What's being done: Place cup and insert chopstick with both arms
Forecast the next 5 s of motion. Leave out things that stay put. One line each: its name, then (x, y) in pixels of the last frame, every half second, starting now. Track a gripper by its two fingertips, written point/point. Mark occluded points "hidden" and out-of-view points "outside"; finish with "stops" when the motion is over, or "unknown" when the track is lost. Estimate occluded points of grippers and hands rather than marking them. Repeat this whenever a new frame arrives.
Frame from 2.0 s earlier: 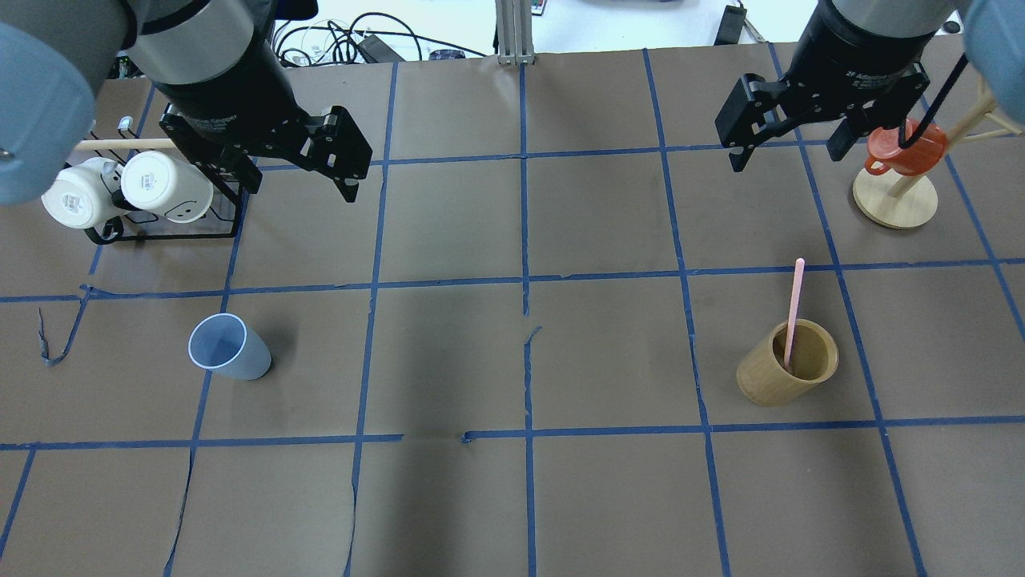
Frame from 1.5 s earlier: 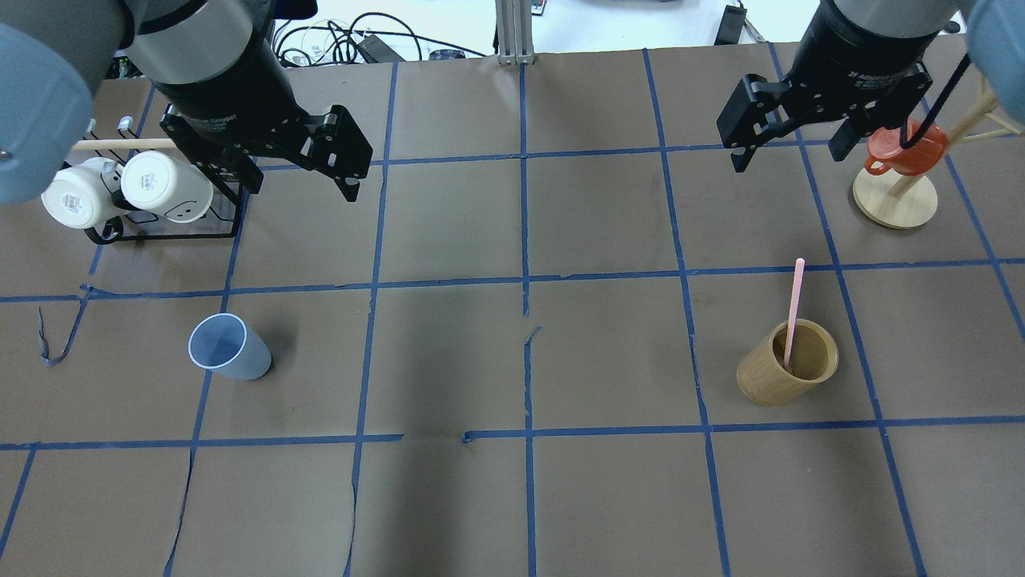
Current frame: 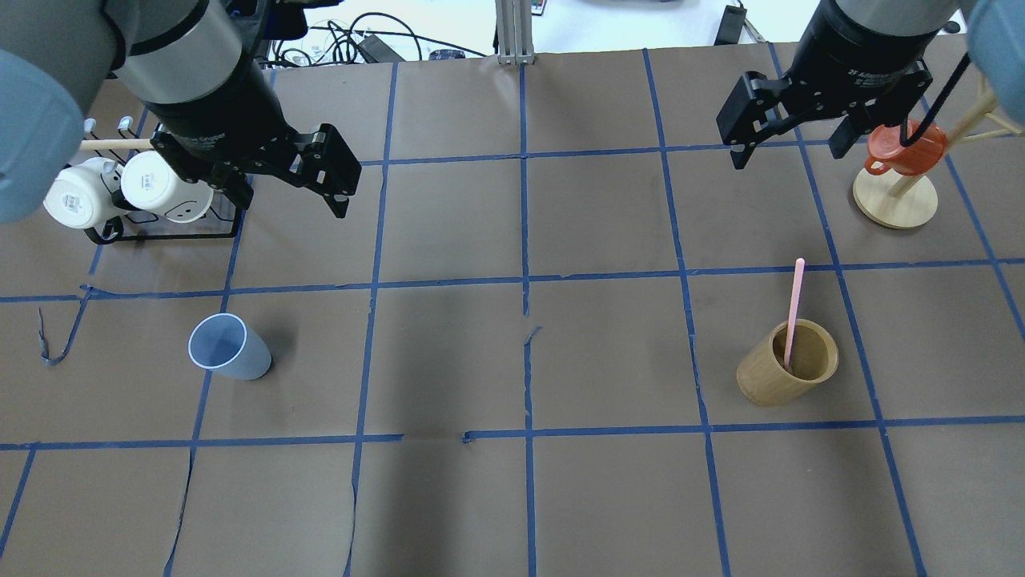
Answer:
light blue cup: (229, 346) (229, 346) (229, 346) (229, 346) (229, 346) (261, 322) (312, 284) (363, 246) (477, 214) (516, 208) (522, 207)
robot's left gripper: (252, 203)/(339, 209) (241, 205)/(328, 210) (207, 254)/(277, 265) (192, 321)/(250, 332) (211, 349)/(263, 349) (241, 349)/(254, 349) (252, 303)/(255, 303) (379, 232)/(382, 231) (501, 194)/(504, 193) (523, 196)/(529, 194) (493, 168)/(545, 148)
robot's right gripper: (740, 160)/(831, 152) (739, 160)/(829, 152) (739, 161)/(829, 152) (739, 161)/(829, 153) (739, 161)/(828, 153) (744, 175)/(829, 167) (768, 214)/(846, 202) (770, 267)/(842, 251) (755, 285)/(823, 269) (759, 293)/(824, 278) (779, 294)/(822, 286)

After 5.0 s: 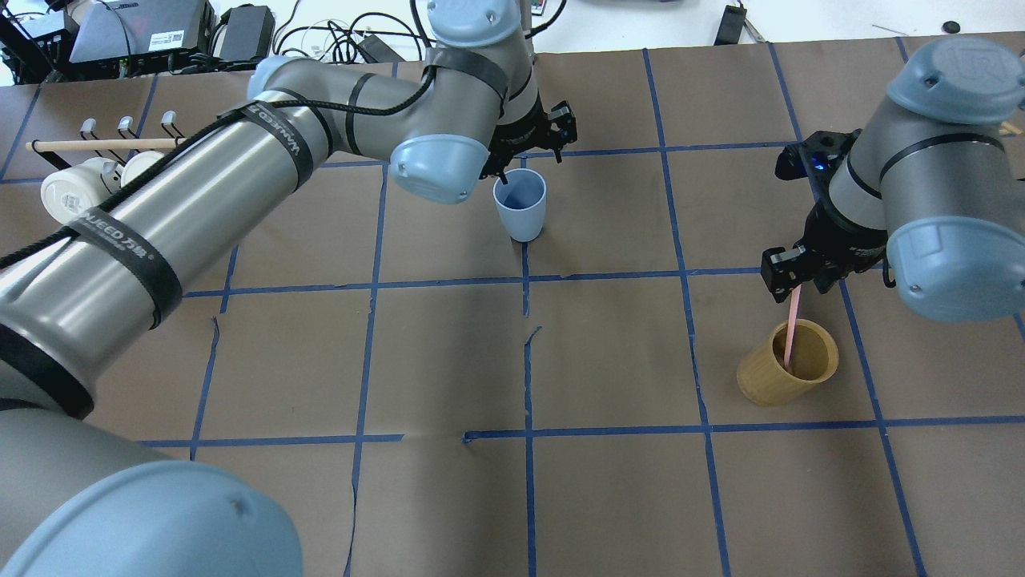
pink chopstick: (793, 321) (793, 321) (797, 319) (814, 305) (821, 247) (740, 128) (605, 107) (528, 114) (524, 141) (525, 158) (554, 186)
robot's left gripper: (497, 171)/(546, 151) (431, 168)/(501, 160) (367, 231)/(447, 234) (290, 200)/(374, 209) (242, 175)/(327, 182) (236, 175)/(322, 181) stops
robot's right gripper: (778, 294)/(822, 286) (789, 290)/(811, 286) (799, 282)/(805, 281) (827, 239)/(834, 238) (841, 141)/(849, 140) (710, 50)/(718, 50) (581, 51)/(588, 50) (537, 65)/(543, 65) (531, 94)/(537, 93) (525, 103)/(536, 102) (507, 82)/(563, 80)

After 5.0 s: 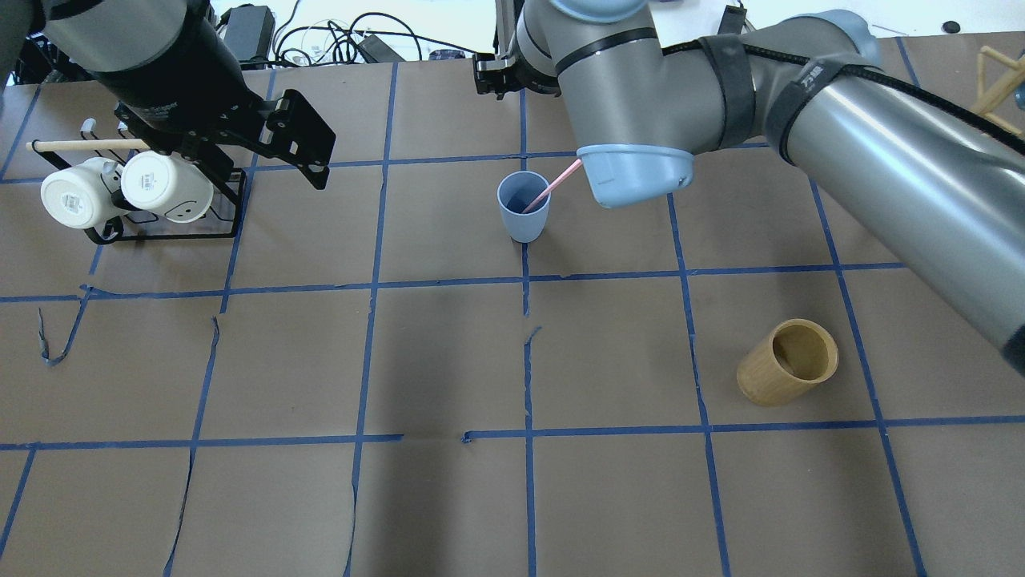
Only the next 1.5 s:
robot's right gripper: (508, 85)/(560, 83) (547, 57)/(623, 57) (669, 120)/(755, 114) (710, 168)/(800, 160)

